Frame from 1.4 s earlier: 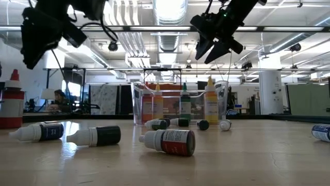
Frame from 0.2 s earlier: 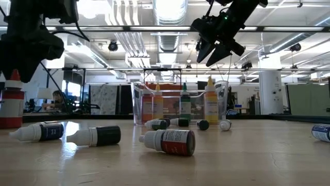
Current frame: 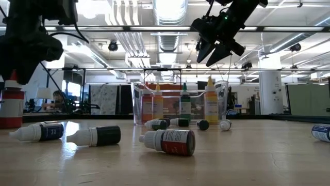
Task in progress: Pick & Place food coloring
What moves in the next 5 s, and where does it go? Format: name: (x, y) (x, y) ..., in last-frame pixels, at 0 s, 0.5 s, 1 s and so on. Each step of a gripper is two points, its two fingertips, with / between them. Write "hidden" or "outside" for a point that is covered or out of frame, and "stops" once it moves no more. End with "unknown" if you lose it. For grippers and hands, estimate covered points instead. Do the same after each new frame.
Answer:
large red squeeze bottle: (11, 101) (13, 101) (15, 101) (47, 83) (126, 36) (144, 76) (148, 88) (149, 97) (146, 101) stops
robot's left gripper: (13, 86)/(23, 85) (11, 87)/(21, 85) (11, 86)/(17, 85) (47, 66)/(52, 64) (123, 31)/(125, 28) (140, 68)/(141, 68) (144, 81)/(145, 81) (149, 84)/(149, 85) (142, 90)/(141, 90) (145, 90)/(144, 91) (146, 88)/(143, 89)
robot's right gripper: (198, 63)/(206, 66) (197, 62)/(205, 65) (196, 61)/(204, 64) (194, 59)/(203, 63) (193, 57)/(202, 62) (193, 49)/(202, 55) (196, 51)/(204, 56) (212, 53)/(219, 57) (223, 59)/(230, 61) (219, 57)/(227, 60) (217, 56)/(225, 59)

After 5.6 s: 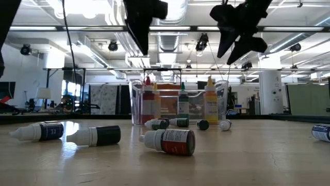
small blue dropper bottle: (326, 133) (326, 133) (326, 133) (326, 133) (325, 134) hidden hidden (191, 64) (164, 120) stops
robot's left gripper: (146, 55)/(146, 54) (107, 56)/(110, 53) (85, 72)/(92, 66) (74, 85)/(79, 82) (52, 99)/(55, 98) (49, 98)/(51, 96) (46, 101)/(48, 98) (49, 100)/(50, 97) (49, 100)/(52, 96) (51, 100)/(55, 96) (54, 100)/(59, 96)
robot's right gripper: (219, 58)/(227, 64) (264, 70)/(272, 82) (295, 75)/(308, 94) outside (311, 141)/outside (317, 143)/outside (305, 140)/(316, 142) (182, 48)/(187, 51) (173, 63)/(181, 69) (209, 70)/(219, 73) (230, 100)/(247, 103)

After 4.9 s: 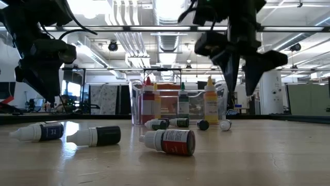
large red squeeze bottle: (148, 102) (151, 102) (151, 102) (150, 102) (143, 103) (137, 103) stops
clear plastic bin: (178, 103) (182, 103) (183, 103) (182, 103) (172, 104) (162, 104) stops
small blue dropper bottle: (164, 120) (166, 120) (167, 120) (166, 119) (159, 119) (151, 118) stops
small white-capped dropper bottle: (225, 125) (225, 125) (225, 125) (225, 125) (225, 125) (225, 125) (225, 125) (225, 125) (227, 125) (196, 86) (166, 104)
large green squeeze bottle: (183, 103) (185, 103) (187, 103) (186, 103) (175, 104) (164, 105) stops
large yellow squeeze bottle: (210, 102) (213, 102) (214, 102) (212, 102) (200, 103) (188, 104) stops
large orange-yellow squeeze bottle: (155, 103) (158, 103) (159, 103) (158, 103) (149, 104) (140, 104) stops
robot's right gripper: (232, 92)/(248, 95) (217, 117)/(234, 121) (204, 108)/(221, 113) (216, 95)/(231, 96) (196, 91)/(209, 93) (189, 89)/(201, 92) (210, 85)/(225, 89) (220, 114)/(238, 115) (222, 132)/(238, 133) (188, 82)/(192, 84) (168, 47)/(179, 51)

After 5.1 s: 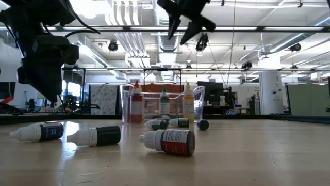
small white-capped dropper bottle: (163, 118) (163, 118) (163, 118) (163, 118) (163, 118) (161, 118) (160, 118) (160, 118) (160, 118) (160, 118) (157, 113)
small dark dropper bottle: (203, 125) (203, 125) (200, 120) (189, 103) hidden hidden hidden hidden hidden hidden hidden
small olive-green dropper bottle: (179, 122) (179, 122) (179, 122) (175, 122) (173, 122) (173, 122) (173, 122) (173, 122) (173, 122) (173, 122) (170, 112)
robot's right gripper: (169, 41)/(181, 45) (195, 87)/(213, 90) (196, 130)/(214, 128) (180, 85)/(183, 85) (166, 47)/(174, 53) (167, 64)/(176, 68) (159, 111)/(162, 109) (157, 113)/(161, 111) (175, 120)/(169, 116) (177, 128)/(172, 124) (174, 124)/(174, 124)

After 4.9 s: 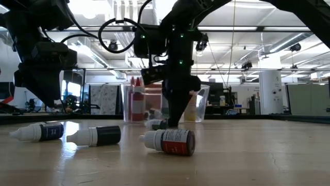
large red squeeze bottle: (138, 101) (142, 103) (142, 103) (142, 103) (142, 103) (142, 103) (142, 103) (141, 103) (136, 103) (128, 102) (128, 102)
clear plastic bin: (164, 103) (168, 104) (168, 104) (168, 104) (168, 104) (168, 104) (168, 104) (167, 104) (162, 104) (154, 104) (154, 104)
small blue dropper bottle: (150, 116) (154, 118) (154, 118) (154, 118) (154, 118) (154, 118) (154, 118) (153, 118) (147, 118) (139, 119) (139, 119)
small olive-green dropper bottle: (172, 122) (162, 68) (179, 118) (180, 119) (180, 119) (180, 119) (180, 119) (180, 119) (175, 119) (167, 119) (167, 119)
large green squeeze bottle: (166, 103) (171, 104) (173, 104) (173, 104) (173, 104) (173, 104) (173, 104) (173, 104) (169, 104) (160, 104) (160, 104)
large yellow squeeze bottle: (191, 103) (196, 103) (196, 103) (196, 103) (196, 103) (196, 103) (196, 103) (195, 103) (191, 103) (182, 103) (182, 103)
large orange-yellow squeeze bottle: (141, 103) (156, 108) (159, 115) (159, 115) (159, 115) (159, 115) (159, 115) (159, 115) (155, 115) (147, 115) (147, 115)
large pinkish-red squeeze bottle: (133, 100) (136, 104) (136, 104) (136, 104) (136, 104) (136, 104) (136, 104) (135, 104) (130, 104) (122, 103) (122, 103)
robot's left gripper: (53, 104)/(58, 100) (54, 103)/(59, 99) (57, 102)/(62, 97) (55, 102)/(62, 96) (96, 67)/(103, 61) (93, 79)/(100, 76) (92, 90)/(98, 88) (96, 98)/(100, 98) (100, 95)/(104, 95) (98, 96)/(101, 96) (98, 96)/(101, 97)
robot's right gripper: (175, 127)/(174, 127) (162, 71)/(163, 71) (163, 61)/(170, 64) (176, 63)/(183, 65) (180, 69)/(188, 73) (173, 86)/(182, 90) (168, 97)/(178, 101) (165, 100)/(175, 104) (156, 98)/(166, 102) (152, 80)/(160, 84) (143, 74)/(145, 76)

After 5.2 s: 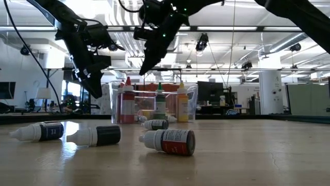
large green squeeze bottle: (160, 104) (160, 104) (161, 104) (164, 103) (166, 103) (167, 103) (168, 102) (171, 102) (175, 103) stops
large orange-yellow squeeze bottle: (147, 115) (147, 115) (147, 115) (148, 115) (149, 115) (150, 115) (150, 115) (152, 115) (154, 115) stops
robot's left gripper: (97, 96)/(100, 97) (92, 99)/(97, 98) (91, 98)/(96, 97) (91, 98)/(95, 97) (90, 99)/(95, 98) (89, 99)/(93, 98) (87, 101)/(91, 100) stops
robot's right gripper: (141, 75)/(142, 74) (142, 95)/(140, 93) (141, 106)/(140, 103) (146, 111)/(144, 108) (145, 108)/(145, 105) (146, 108)/(146, 106) (148, 109)/(149, 107) (154, 112)/(152, 109) (164, 116)/(162, 115) stops

